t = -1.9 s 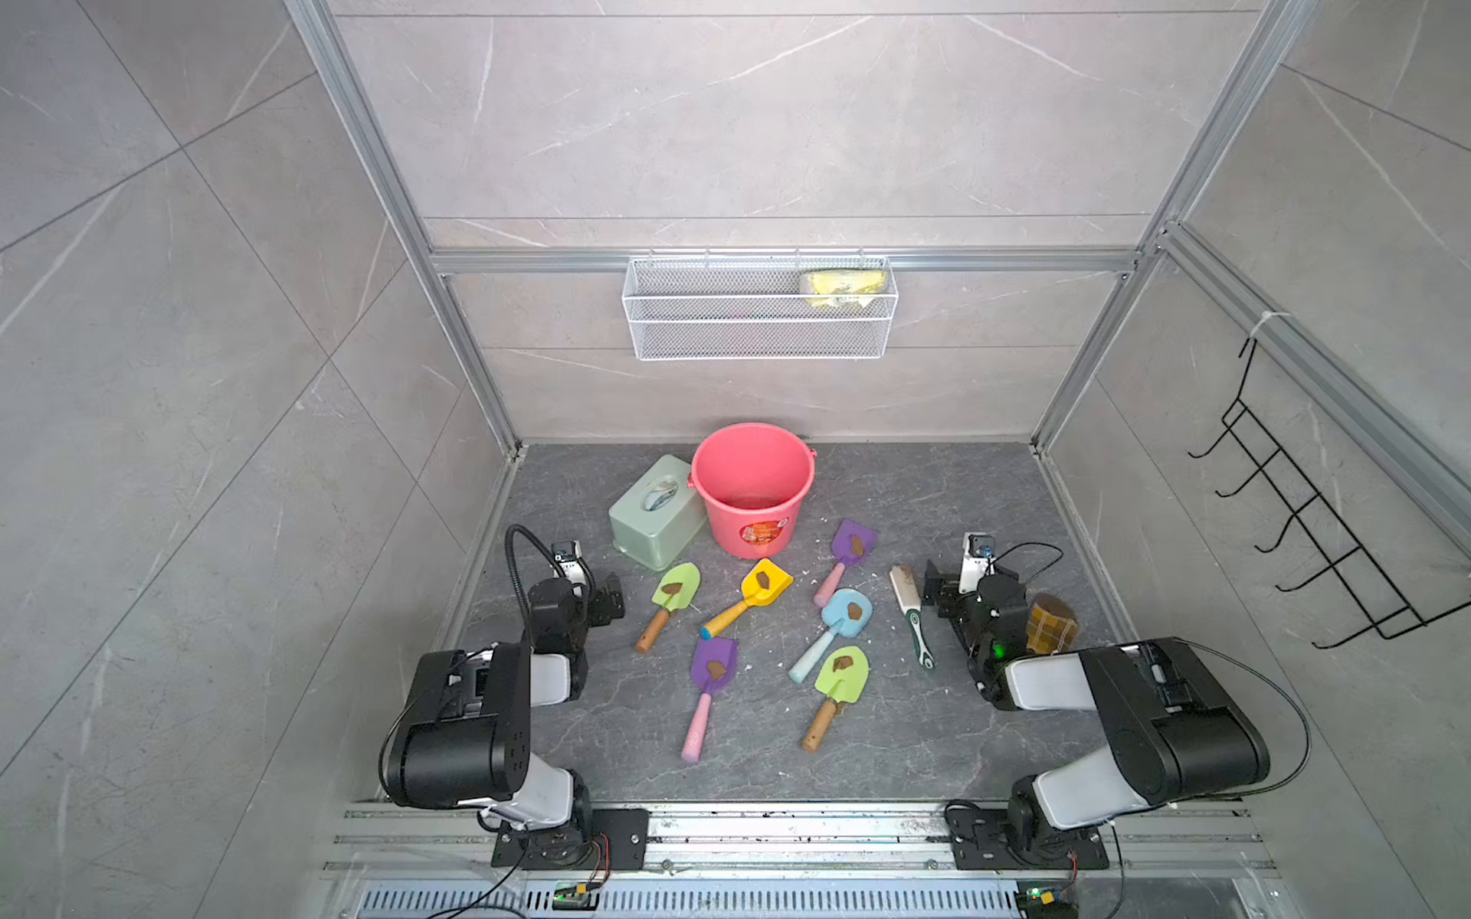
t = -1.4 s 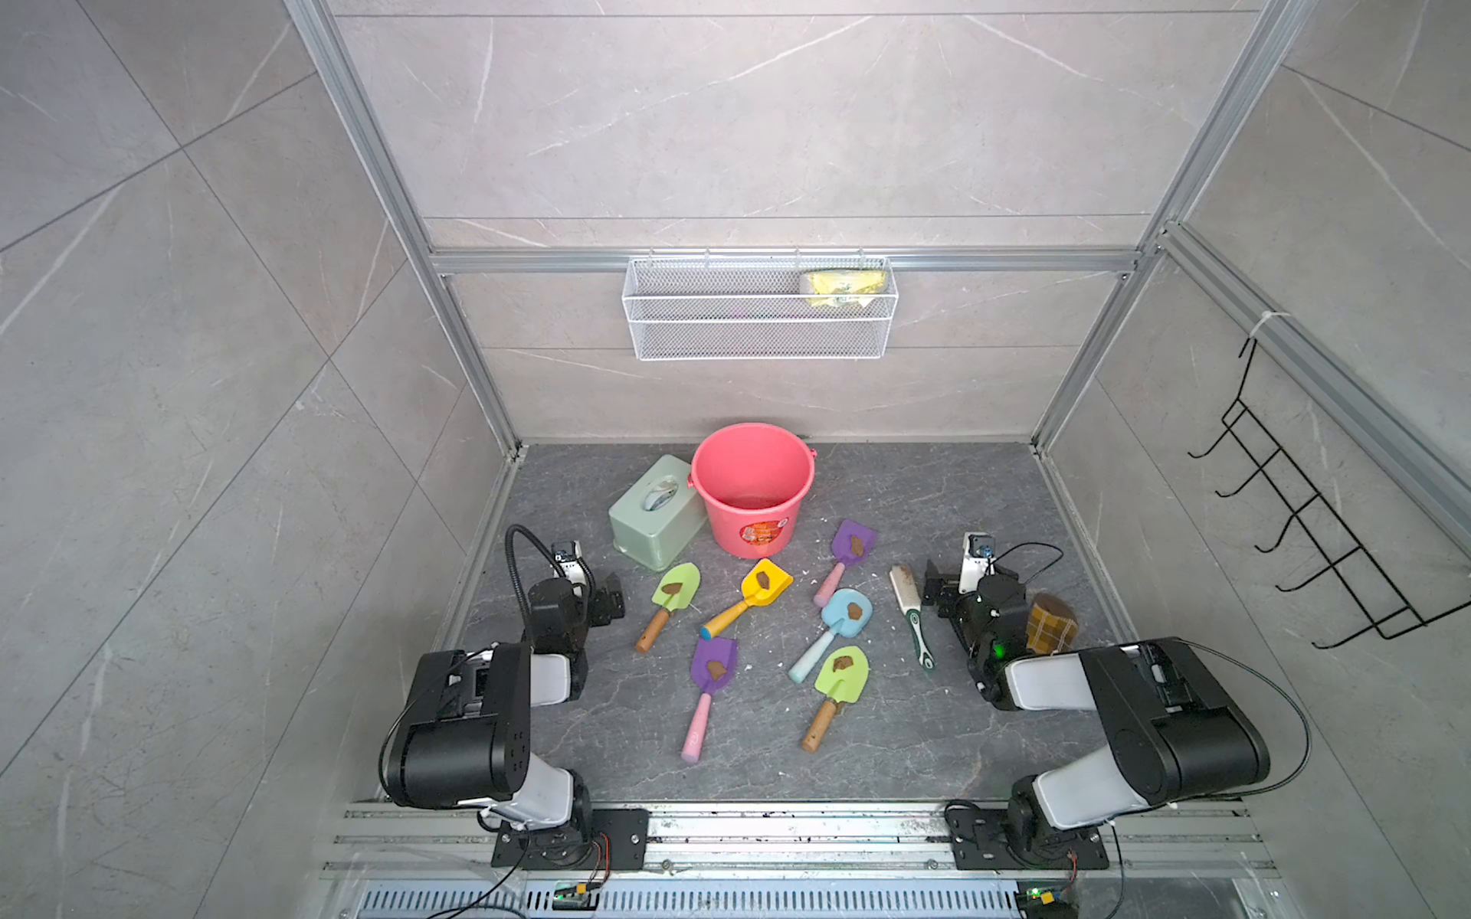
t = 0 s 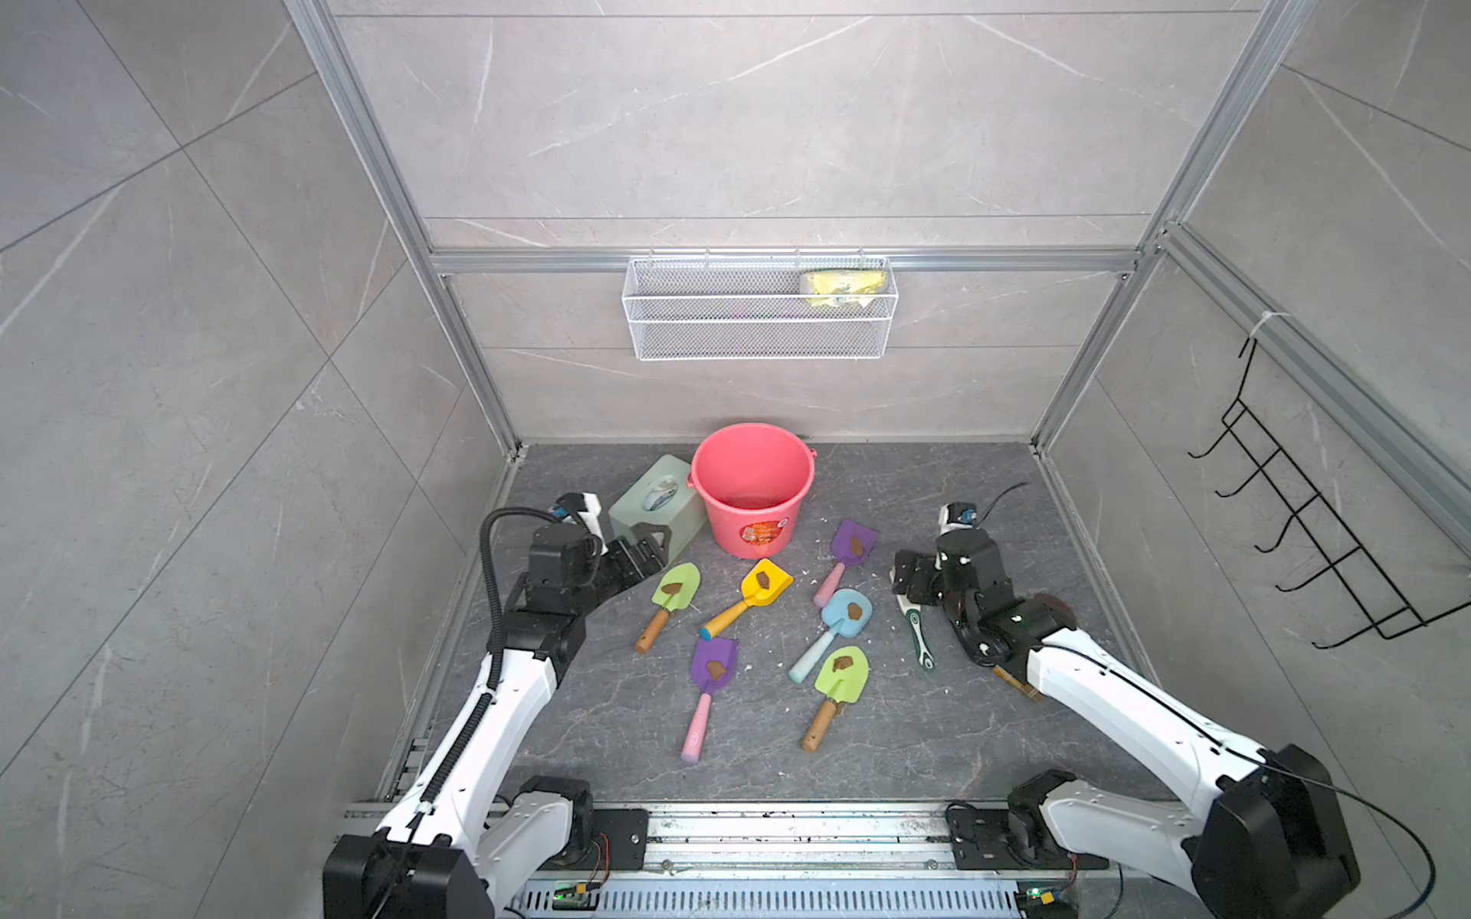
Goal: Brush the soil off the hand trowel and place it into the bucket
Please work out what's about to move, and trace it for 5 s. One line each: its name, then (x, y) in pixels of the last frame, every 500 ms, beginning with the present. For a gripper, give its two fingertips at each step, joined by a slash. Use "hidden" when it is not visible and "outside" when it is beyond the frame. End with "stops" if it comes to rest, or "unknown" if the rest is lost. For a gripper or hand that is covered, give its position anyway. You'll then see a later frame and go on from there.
white and green scrub brush: (912, 616) (912, 616) (912, 616) (910, 617) (906, 618) (851, 597) (797, 576) (780, 571) (772, 570) stops
robot's left gripper: (626, 554)/(668, 531) (674, 575)/(722, 560) (677, 559)/(726, 546) (682, 562)/(730, 548) (694, 565)/(738, 554) (731, 558)/(766, 561) (745, 544)/(766, 554) (751, 532)/(767, 546) (761, 527)/(769, 538) (763, 524)/(768, 526) (739, 519)/(746, 506)
robot's right gripper: (899, 558)/(951, 565) (890, 623)/(937, 625) (904, 632)/(937, 636) (904, 628)/(920, 629) (901, 630)/(910, 631) (830, 606)/(836, 605) (787, 599)/(788, 595) (776, 594)/(777, 591) (768, 596)/(768, 593) (765, 590)/(769, 581) (763, 613)/(785, 574)

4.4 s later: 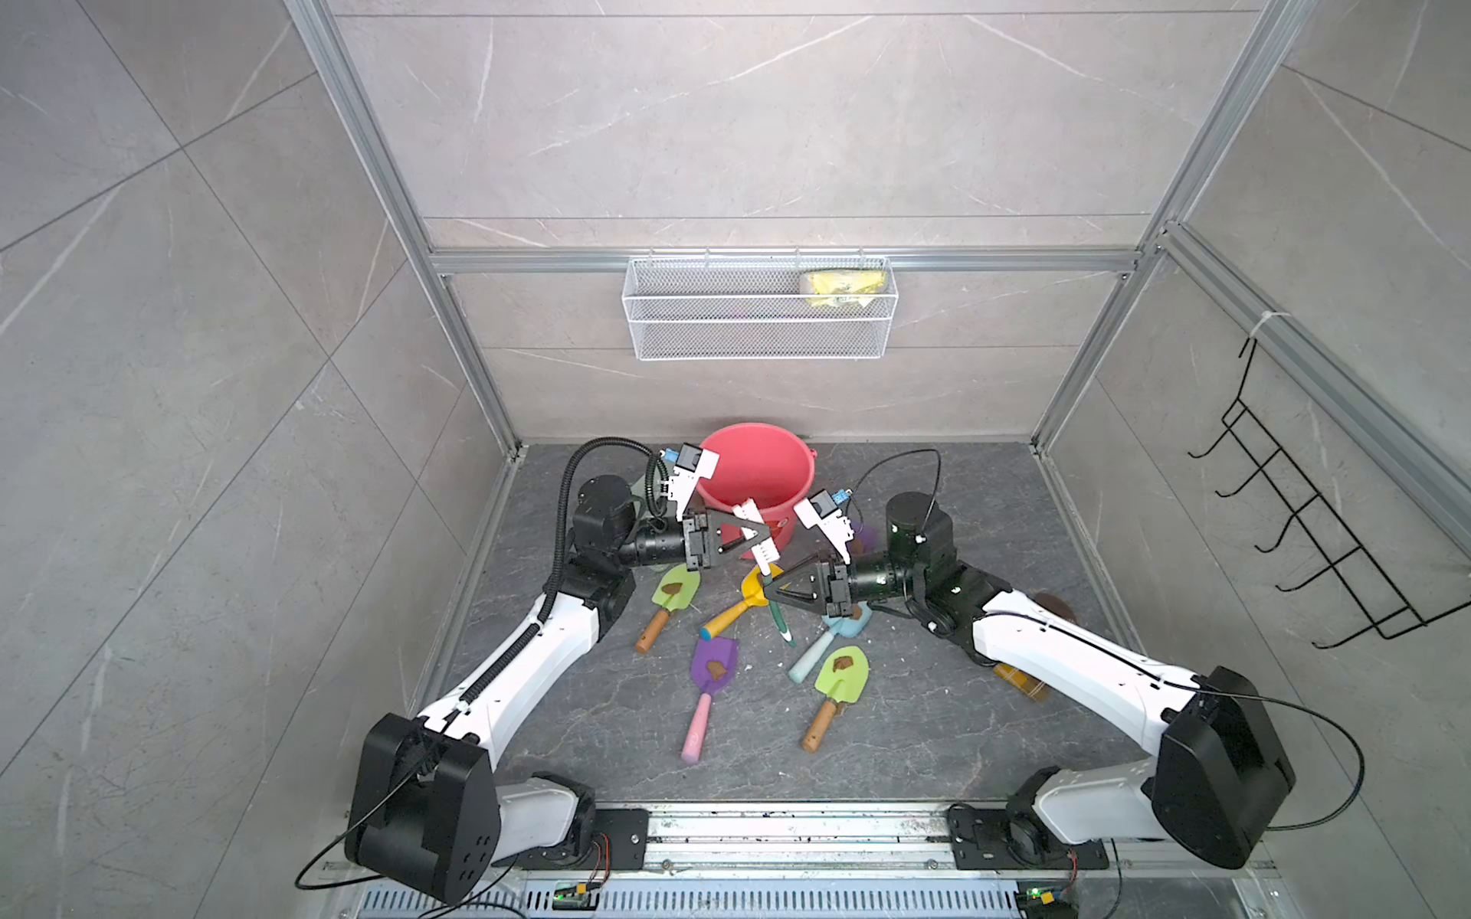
white and green scrub brush: (765, 570) (766, 568) (767, 566) (772, 563) (791, 551) (834, 533) (900, 536) (935, 541) stops
robot's left gripper: (765, 528)/(769, 531) (739, 519)/(747, 508) (737, 534)/(742, 518) (737, 533)/(741, 517) (734, 534)/(739, 518) (703, 563)/(728, 538) (775, 599)/(816, 610) (804, 578)/(841, 594) (809, 563)/(844, 577) stops
robot's right gripper: (764, 592)/(765, 589) (769, 603)/(791, 567) (769, 592)/(782, 573) (767, 580)/(775, 570) (772, 573)/(775, 569) (846, 546)/(849, 545) (928, 524)/(931, 527) (936, 537)/(938, 540) stops

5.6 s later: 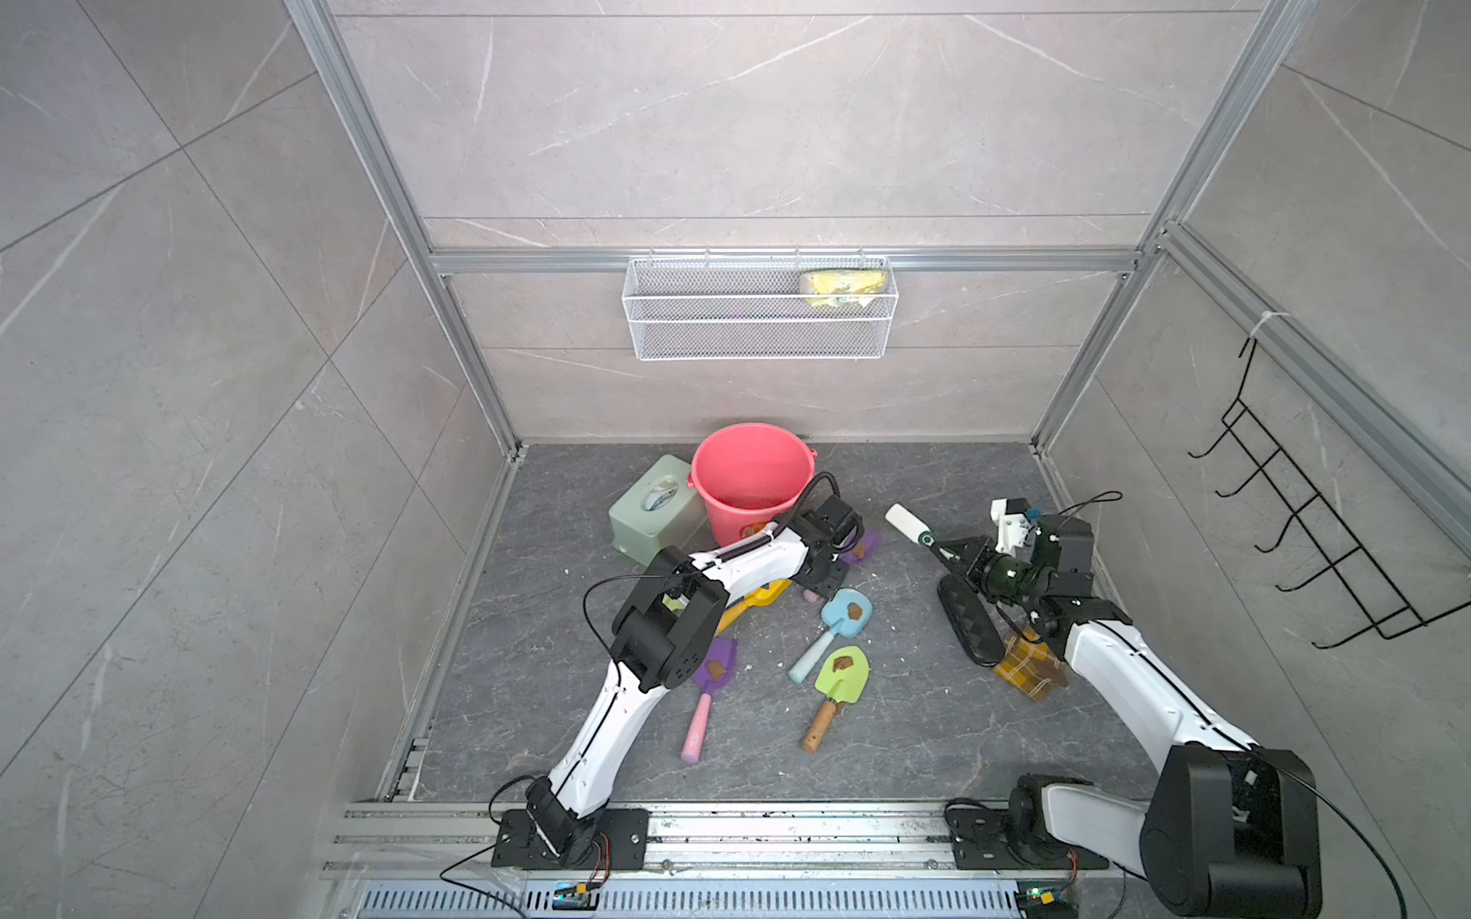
white and green scrub brush: (933, 547) (933, 548) (933, 550) (931, 552) (916, 559) (882, 571) (879, 568) (864, 572) stops
purple trowel with pink handle: (841, 561) (841, 561) (840, 561) (833, 564) (817, 577) (802, 577) stops
robot's left gripper: (809, 575)/(833, 588) (809, 579)/(829, 592) (812, 583)/(825, 592) (810, 590)/(821, 597) (793, 599)/(804, 606) (785, 599)/(797, 606) stops
robot's right gripper: (933, 548)/(936, 551) (932, 551)/(935, 554) (932, 551)/(935, 554) (931, 557)/(934, 560) (929, 560)/(931, 564) (878, 586)/(879, 588) (884, 574)/(886, 577) (870, 578)/(872, 581) (897, 559)/(898, 562) (876, 573)/(878, 576) (878, 563)/(880, 566)

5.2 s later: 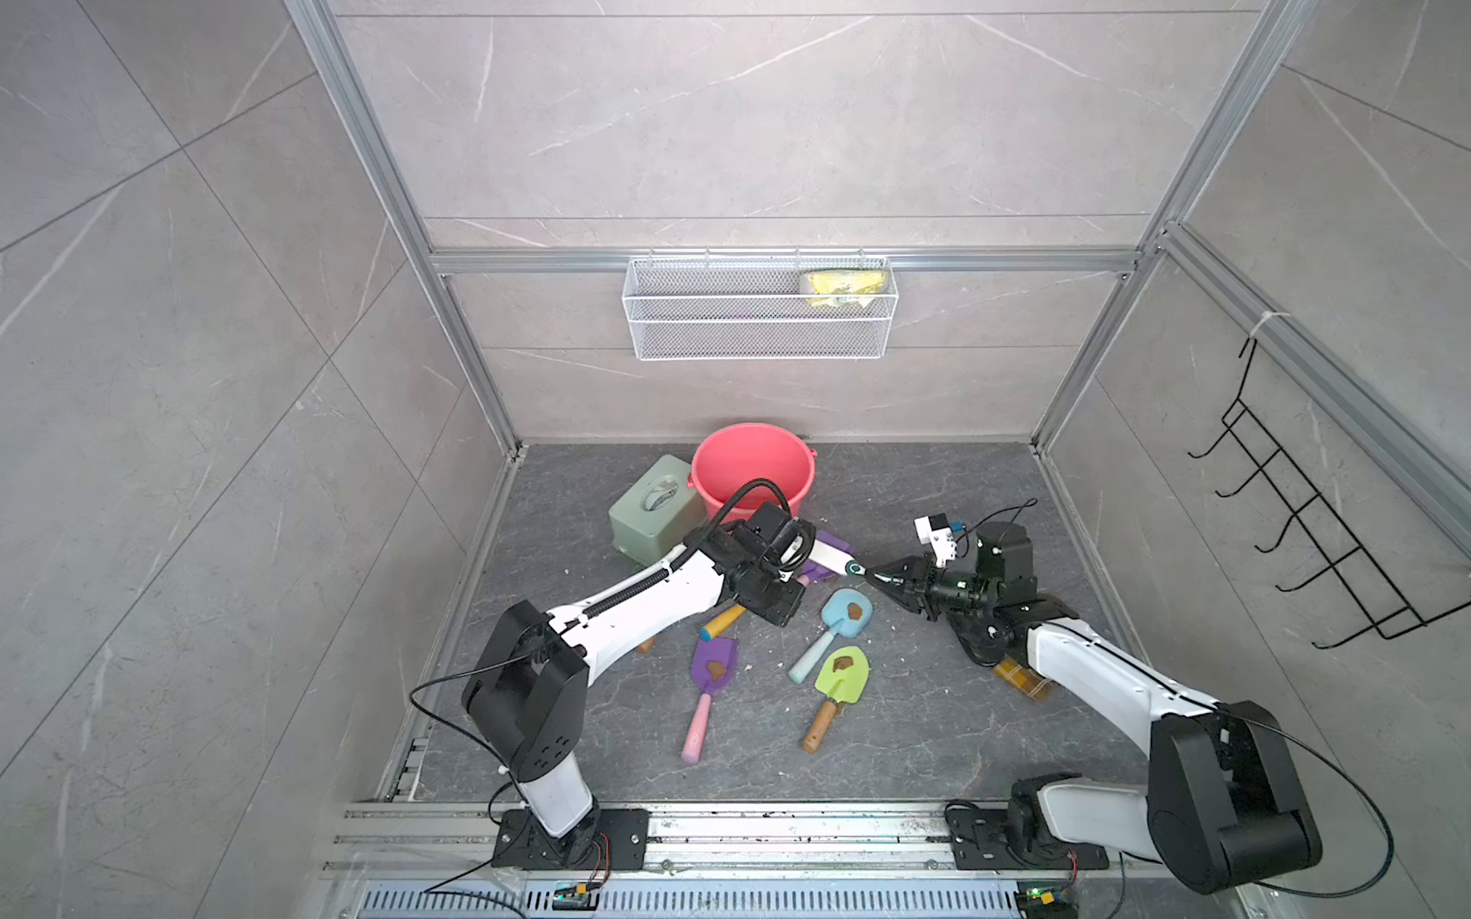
white and green scrub brush: (860, 570) (874, 559) (888, 549) (891, 545) (885, 546) (867, 563) (803, 641) (798, 644) (814, 631) (808, 630) (829, 620)
purple trowel with pink handle: (804, 572) (806, 569) (808, 566) (800, 563) (786, 561) (771, 561) (755, 574) (757, 590) stops
robot's left gripper: (779, 602)/(792, 609) (781, 600)/(794, 606) (780, 602)/(793, 609) (781, 599)/(793, 605) (777, 601)/(789, 608) (738, 599)/(752, 601) (723, 612)/(737, 612) (728, 629)/(742, 629) stops
robot's right gripper: (866, 574)/(868, 577) (895, 554)/(897, 557) (877, 570)/(879, 573) (864, 570)/(865, 573) (897, 540)/(899, 543) (881, 567)/(885, 566) (820, 661)/(823, 654) (806, 659)/(809, 652) (821, 636)/(823, 629) (822, 638)/(824, 632) (828, 627)/(831, 621)

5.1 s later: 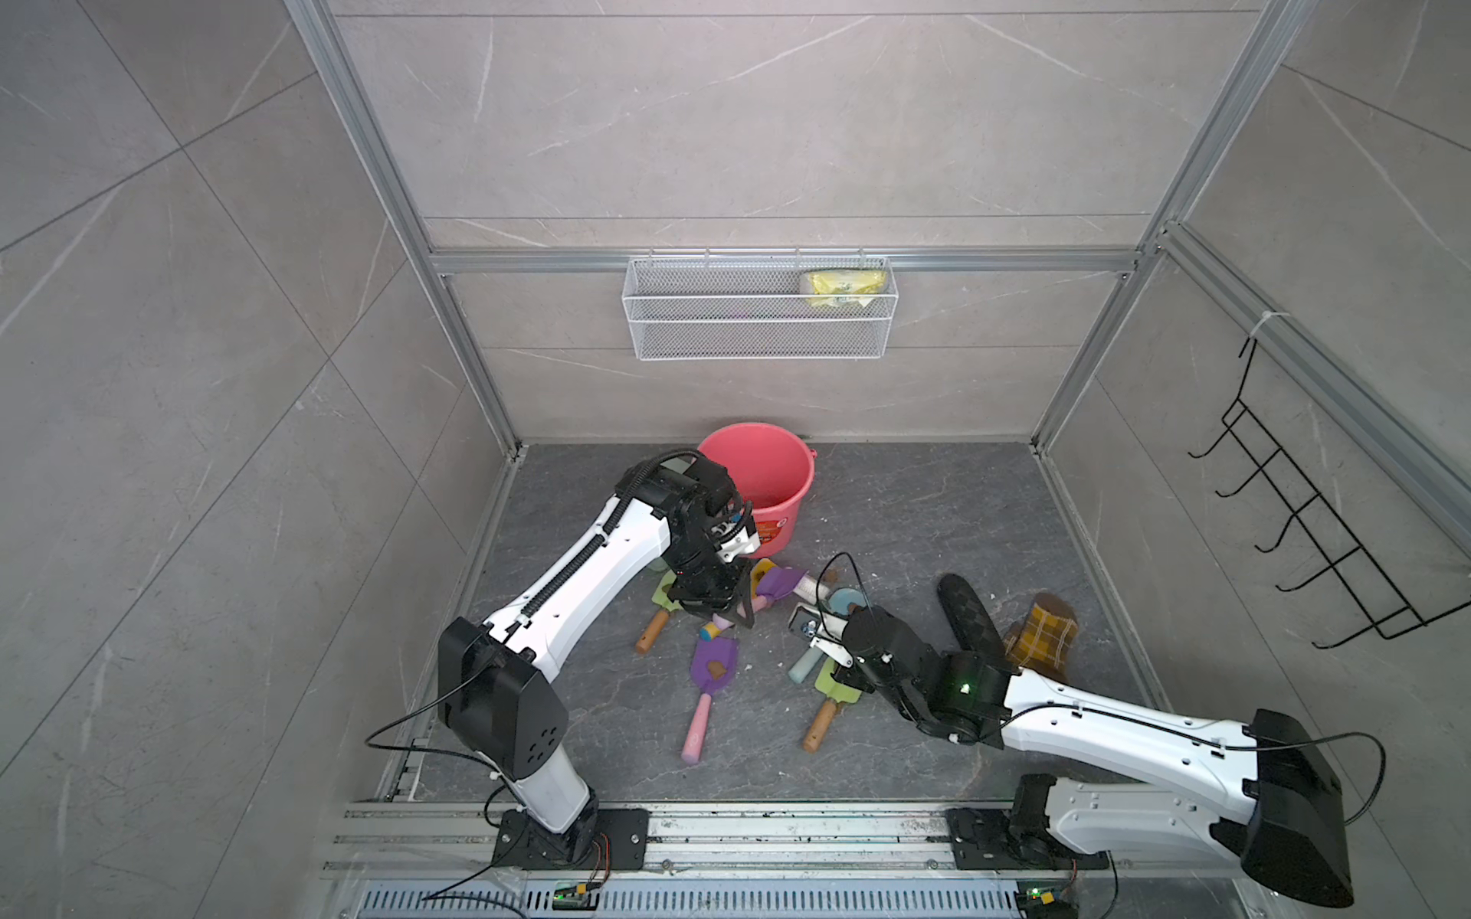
robot's left gripper: (735, 627)/(750, 628) (742, 622)/(756, 623) (748, 621)/(762, 621) (742, 619)/(756, 619) (732, 623)/(747, 625) (729, 626)/(743, 629) (734, 612)/(749, 615) (750, 617)/(765, 618) (756, 614)/(770, 615) stops
robot's right gripper: (834, 622)/(837, 616) (826, 637)/(829, 631) (832, 626)/(835, 620) (840, 629)/(844, 624) (828, 639)/(831, 632) (860, 604)/(863, 598) (851, 642)/(854, 636) (824, 640)/(827, 634) (838, 629)/(842, 624) (832, 641)/(836, 635) (834, 628)/(838, 622)

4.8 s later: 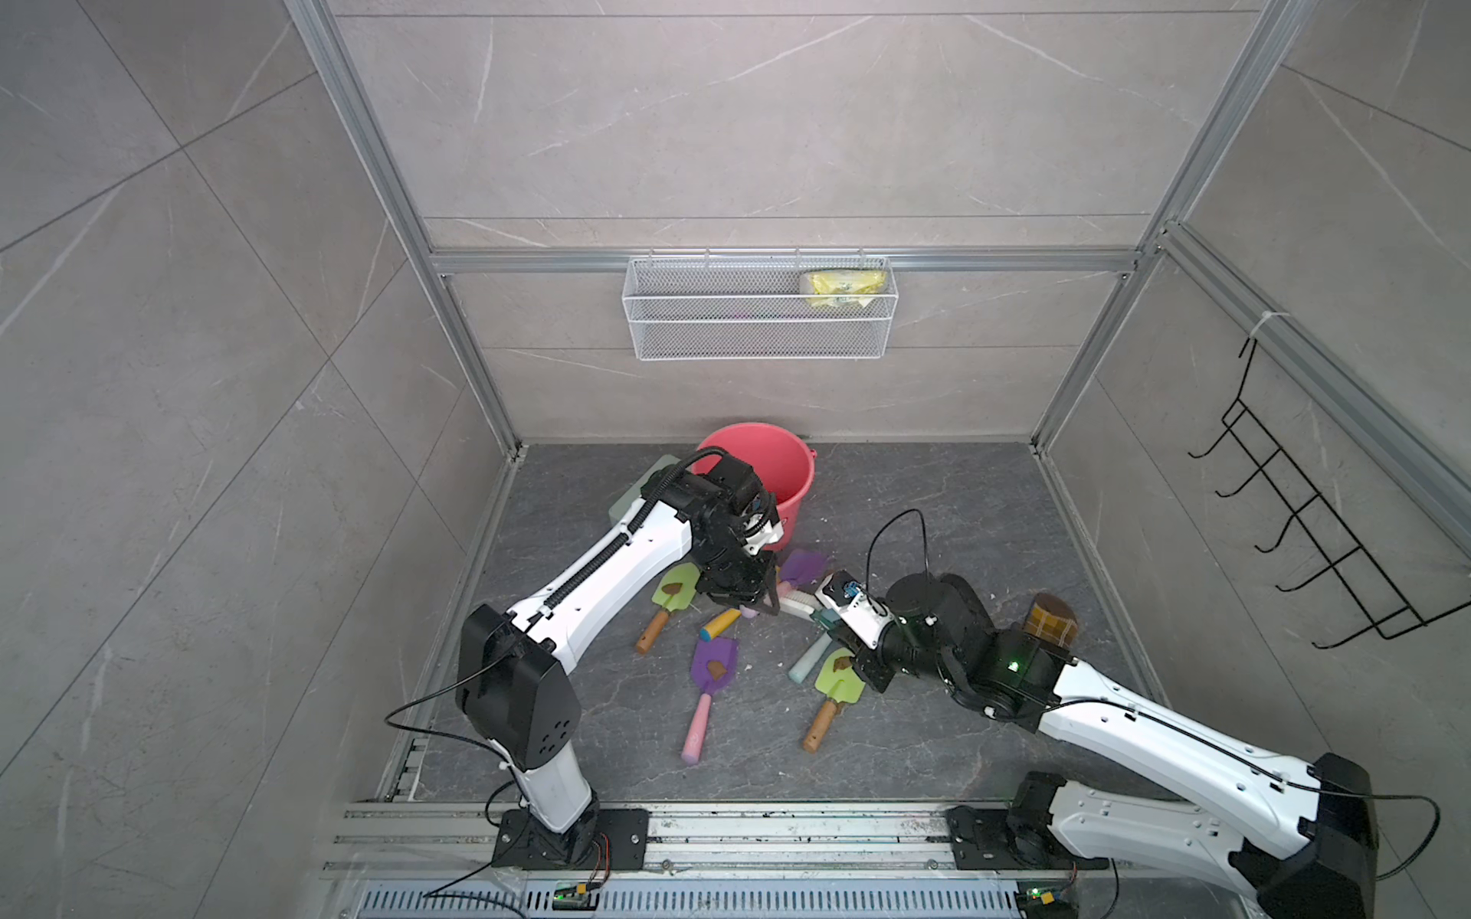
white and green scrub brush: (827, 618) (833, 621) (830, 626) (832, 617) (837, 614) (832, 609) (843, 607) (867, 581) (858, 592) (861, 591) (869, 586)
purple trowel with pink handle: (786, 579) (786, 579) (784, 577) (786, 581) (788, 580) (793, 577) (791, 577) (786, 584) (750, 523) (744, 487) (754, 462)
robot's left gripper: (763, 612)/(777, 613) (764, 610)/(778, 611) (762, 606)/(776, 607) (764, 612)/(778, 612) (763, 611)/(777, 612) (768, 608)/(782, 608) (765, 609)/(779, 609) (759, 615)/(772, 616) (731, 576)/(746, 578) (712, 488)/(727, 491) (729, 492)/(743, 496)
robot's right gripper: (832, 631)/(836, 625) (842, 631)/(846, 626) (841, 645)/(845, 640) (847, 622)/(851, 617) (828, 642)/(831, 636) (839, 624)/(843, 618) (845, 619)/(849, 613) (872, 598)/(876, 593) (866, 614)/(871, 610) (861, 605)/(866, 600) (876, 610)/(881, 605)

